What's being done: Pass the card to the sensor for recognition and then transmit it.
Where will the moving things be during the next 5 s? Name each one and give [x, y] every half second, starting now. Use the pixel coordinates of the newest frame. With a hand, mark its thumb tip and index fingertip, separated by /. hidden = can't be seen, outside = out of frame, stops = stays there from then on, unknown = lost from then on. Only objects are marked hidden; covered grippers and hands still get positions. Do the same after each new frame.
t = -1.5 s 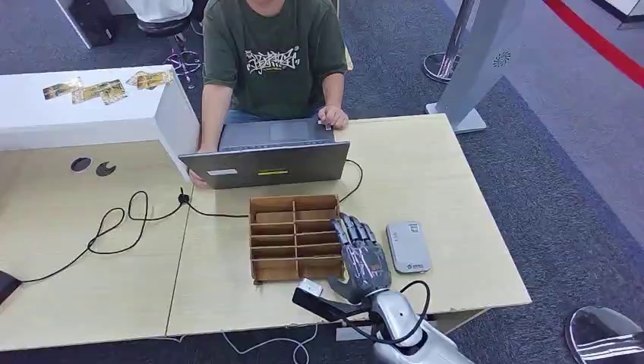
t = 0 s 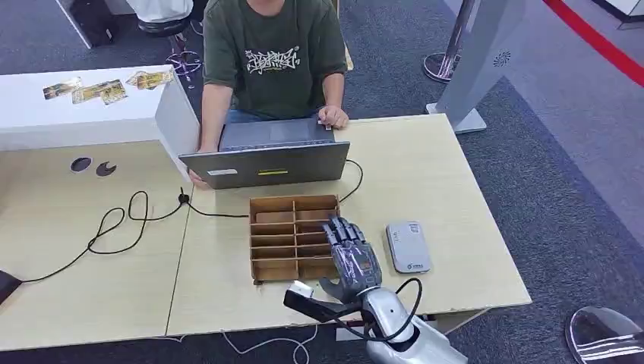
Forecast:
five-fingered robot hand: [321, 280]/[326, 226] [323, 280]/[328, 225] [326, 280]/[330, 224] [324, 277]/[328, 223] [322, 277]/[323, 221] [322, 278]/[321, 221] [325, 277]/[322, 223] [323, 269]/[322, 230] [322, 260]/[321, 238] [322, 251]/[324, 243] [334, 243]/[337, 236]
human hand on the right: [320, 118]/[327, 125] [323, 124]/[328, 131] [325, 130]/[329, 138] [334, 138]/[343, 149] [339, 139]/[349, 152] [340, 141]/[349, 154] stops

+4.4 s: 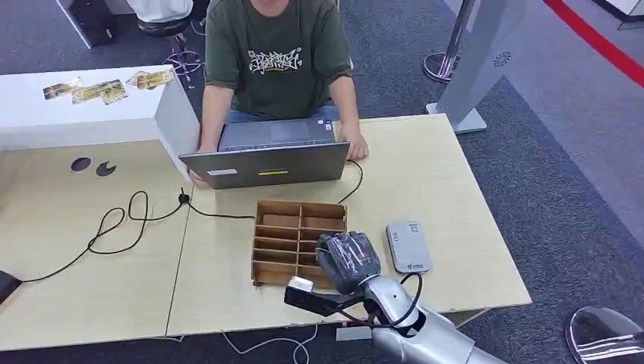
gold printed card: hidden [339, 248] [355, 239] [396, 224] [448, 227] [464, 183] hidden hidden hidden hidden hidden
five-fingered robot hand: [320, 252]/[321, 244] [332, 244]/[334, 237] [357, 233]/[358, 226] [406, 219]/[411, 211] [463, 222]/[467, 216] [477, 181]/[480, 174] [435, 112]/[439, 105] [392, 42]/[399, 36] [372, 32]/[379, 27] [369, 51]/[375, 44] [370, 54]/[376, 47]
human hand on the right: [342, 146]/[349, 159] [342, 146]/[349, 159] [342, 146]/[349, 159] [340, 139]/[349, 152] [356, 120]/[357, 130] [370, 103]/[365, 114] [375, 74]/[374, 104] [380, 45]/[382, 95] [375, 54]/[369, 97] [374, 61]/[365, 104] [374, 63]/[366, 105]

